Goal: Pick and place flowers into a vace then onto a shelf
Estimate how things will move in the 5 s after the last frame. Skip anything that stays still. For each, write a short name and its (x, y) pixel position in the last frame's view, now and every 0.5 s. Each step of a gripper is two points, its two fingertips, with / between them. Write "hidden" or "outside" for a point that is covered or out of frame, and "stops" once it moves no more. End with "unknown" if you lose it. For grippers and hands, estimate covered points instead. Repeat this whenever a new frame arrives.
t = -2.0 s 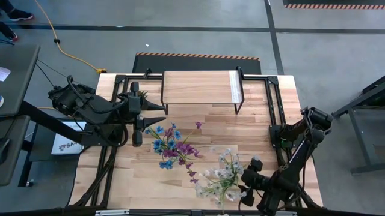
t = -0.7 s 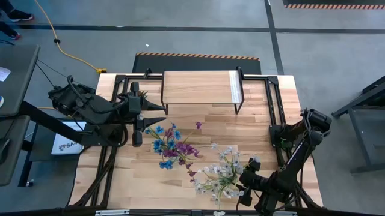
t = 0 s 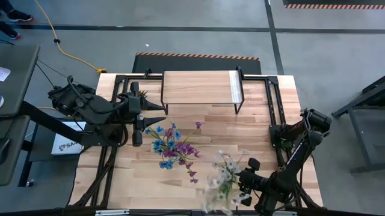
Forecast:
white flower bouquet: (226, 182) (225, 182) (223, 180) (220, 177) (218, 176) (217, 175) (216, 175) (217, 177) (218, 177) stops

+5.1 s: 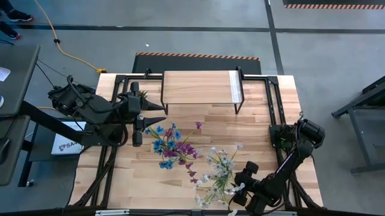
robot's right gripper: (231, 183)/(234, 174) (233, 186)/(236, 177) (236, 192)/(238, 182) (236, 193)/(239, 182) (231, 191)/(236, 175) (228, 187)/(234, 172) (224, 182)/(230, 167) (222, 181)/(228, 165) stops

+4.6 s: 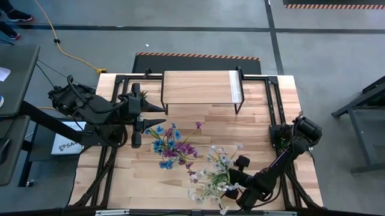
white flower bouquet: (217, 177) (216, 178) (216, 178) (216, 179) (216, 179) (217, 180) (217, 180) (218, 182) (220, 182) (222, 175) (228, 158)
clear glass vase: (224, 178) (224, 178) (223, 178) (223, 178) (223, 177) (223, 177) (223, 177) (224, 177) (225, 177) (227, 171) (232, 158)
robot's right gripper: (221, 179)/(226, 164) (220, 179)/(225, 166) (220, 178)/(225, 168) (221, 178)/(225, 168) (220, 177)/(225, 168) (220, 177)/(224, 168) (221, 176)/(225, 166) (222, 174)/(227, 165) (223, 180)/(227, 170) (221, 176)/(225, 166) (226, 160)/(232, 150)

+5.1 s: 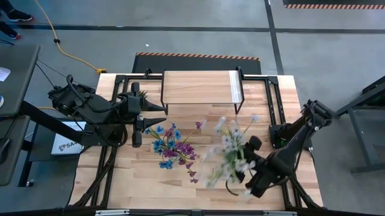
white flower bouquet: (230, 155) (231, 140) (232, 125) (227, 105) (223, 85) (220, 69) (222, 58) (220, 51) (218, 48) stops
clear glass vase: (233, 156) (234, 146) (236, 135) (233, 118) (230, 100) (228, 86) (229, 77) (229, 72) stops
robot's right gripper: (227, 157)/(232, 148) (230, 146)/(236, 137) (231, 135)/(237, 125) (229, 119)/(235, 109) (222, 102)/(228, 92) (221, 87)/(227, 79) (224, 81)/(230, 72) (226, 75)/(232, 67) (222, 74)/(229, 66) (226, 75)/(232, 67) (223, 76)/(230, 69)

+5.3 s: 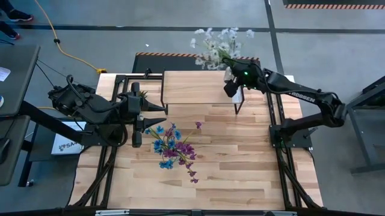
robot's right gripper: (224, 79)/(231, 73) (228, 81)/(234, 74) (223, 84)/(230, 77) (222, 85)/(229, 78) (224, 83)/(231, 77) (225, 84)/(231, 77) (226, 84)/(232, 78) (227, 86)/(234, 79) stops

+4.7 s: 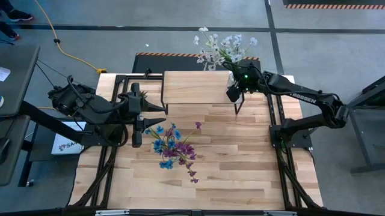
robot's left gripper: (165, 109)/(166, 120) (165, 109)/(166, 120) (165, 109)/(166, 120) (165, 109)/(166, 120) (165, 109)/(166, 120) (165, 109)/(166, 120) (165, 126)/(164, 137) (134, 171)/(129, 183) (123, 191)/(123, 202) (133, 183)/(136, 192) (144, 174)/(148, 181)
robot's right gripper: (228, 88)/(235, 82) (229, 88)/(236, 82) (228, 92)/(236, 84) (229, 92)/(237, 84) (235, 93)/(243, 85) (239, 104)/(245, 95) (237, 119)/(238, 107) (239, 126)/(239, 114) stops

